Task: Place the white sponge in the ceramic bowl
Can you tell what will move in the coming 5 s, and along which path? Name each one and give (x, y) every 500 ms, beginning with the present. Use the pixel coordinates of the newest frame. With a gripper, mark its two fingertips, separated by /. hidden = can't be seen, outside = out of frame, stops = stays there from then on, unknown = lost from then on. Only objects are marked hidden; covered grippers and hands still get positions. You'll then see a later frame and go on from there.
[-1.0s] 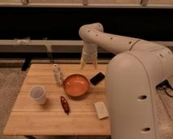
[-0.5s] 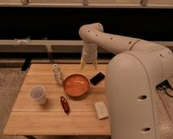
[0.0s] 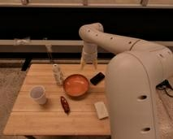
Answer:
robot's right gripper: (81, 70)/(95, 69) (81, 70)/(95, 69) (81, 70)/(95, 69) (81, 70)/(95, 69) (83, 73)/(97, 72) (85, 89)/(100, 86) (86, 99)/(100, 95) (91, 102)/(105, 97) (92, 104)/(106, 99) (92, 105)/(105, 100) (92, 108)/(104, 102)

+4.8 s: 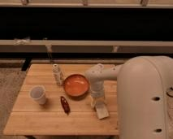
white sponge: (101, 110) (101, 110) (101, 107) (100, 95) (89, 83) (82, 78) (79, 82) (77, 86) stops
robot's right gripper: (92, 107)/(104, 101) (94, 108)/(102, 104) (99, 102)/(100, 101) (97, 89)/(98, 89) (84, 79)/(87, 77) (72, 77)/(84, 71) (67, 78)/(82, 71) stops

